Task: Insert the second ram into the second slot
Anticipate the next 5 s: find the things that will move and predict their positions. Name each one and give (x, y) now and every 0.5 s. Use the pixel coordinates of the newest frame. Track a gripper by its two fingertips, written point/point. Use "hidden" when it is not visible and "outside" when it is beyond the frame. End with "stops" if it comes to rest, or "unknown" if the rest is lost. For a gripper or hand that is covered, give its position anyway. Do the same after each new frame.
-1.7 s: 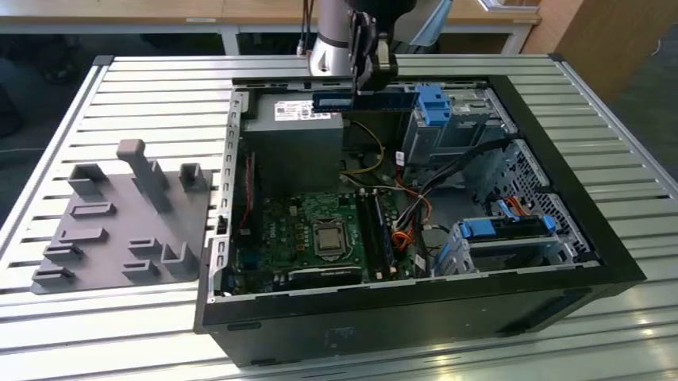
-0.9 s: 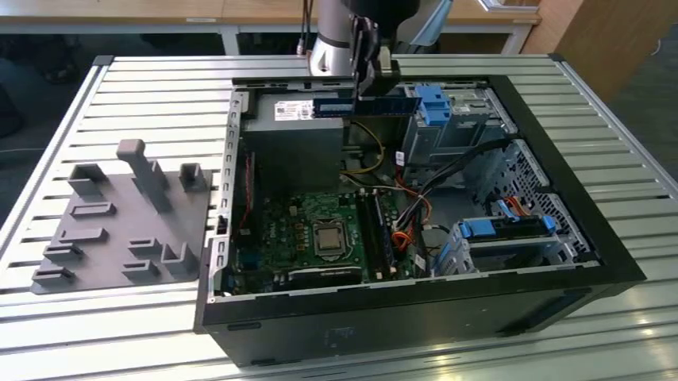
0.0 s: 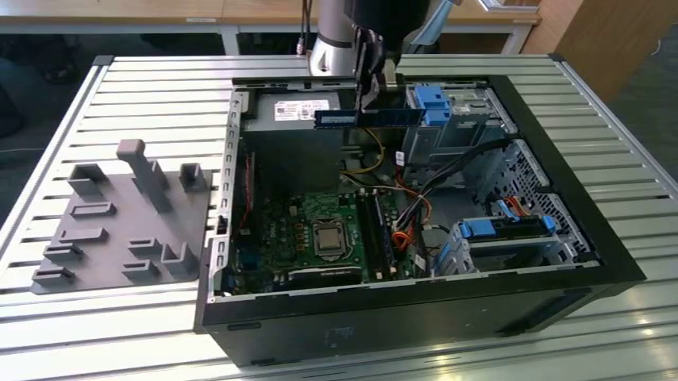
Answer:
blue RAM stick: (369, 119) (370, 124) (371, 130) (372, 135) (372, 137) (373, 138) (373, 140) (373, 141) stops
gripper: (365, 121)/(365, 123) (366, 127)/(367, 129) (368, 134)/(368, 137) (368, 138)/(368, 140) (368, 139)/(368, 141) (368, 140)/(368, 142) (368, 141)/(368, 143) stops

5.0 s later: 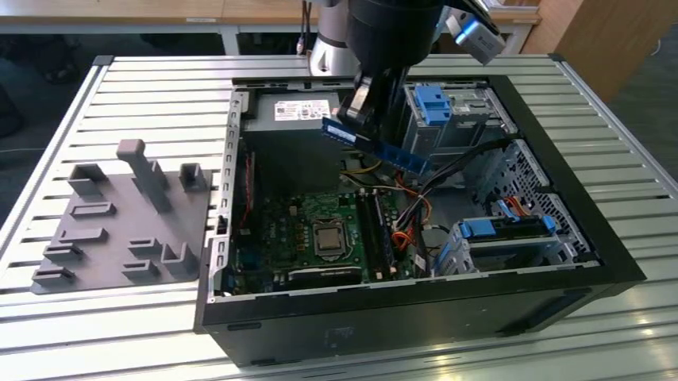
blue RAM stick: (375, 146) (376, 149) (376, 151) (375, 155) (375, 158) (374, 159) (374, 161) (374, 163) (374, 165) (373, 167) (372, 171)
gripper: (369, 146)/(367, 148) (369, 147)/(367, 149) (369, 149)/(367, 151) (369, 150)/(367, 152) (369, 152)/(367, 153) (369, 153)/(367, 154) (369, 155)/(367, 156) (369, 156)/(366, 157) stops

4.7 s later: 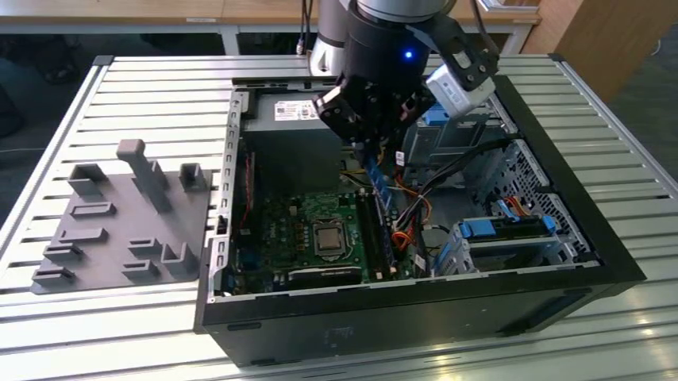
blue RAM stick: (373, 168) (371, 173) (371, 177) (371, 182) (371, 187) (373, 192) (374, 196) (374, 200) (374, 203) (374, 206) (375, 209)
gripper: (369, 159)/(366, 160) (369, 161)/(366, 161) (369, 164)/(366, 165) (370, 169)/(367, 169) (370, 173)/(367, 173) (373, 178)/(370, 178) (374, 182)/(372, 182) (374, 186)/(371, 186) (374, 190)/(371, 190) stops

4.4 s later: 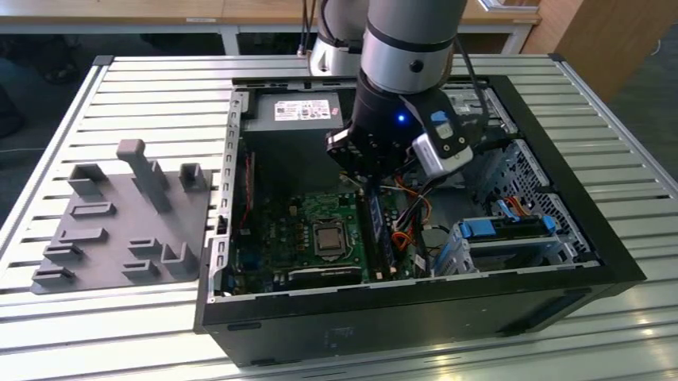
blue RAM stick: (374, 205) (374, 209) (375, 212) (375, 215) (375, 216) (375, 216) (376, 217) (376, 220) stops
gripper: (373, 190)/(371, 190) (373, 192)/(370, 192) (373, 195)/(371, 195) (373, 198)/(371, 198) (373, 199)/(371, 199) (373, 200)/(371, 200) (373, 201)/(371, 201) (373, 204)/(371, 204) (373, 207)/(370, 207) stops

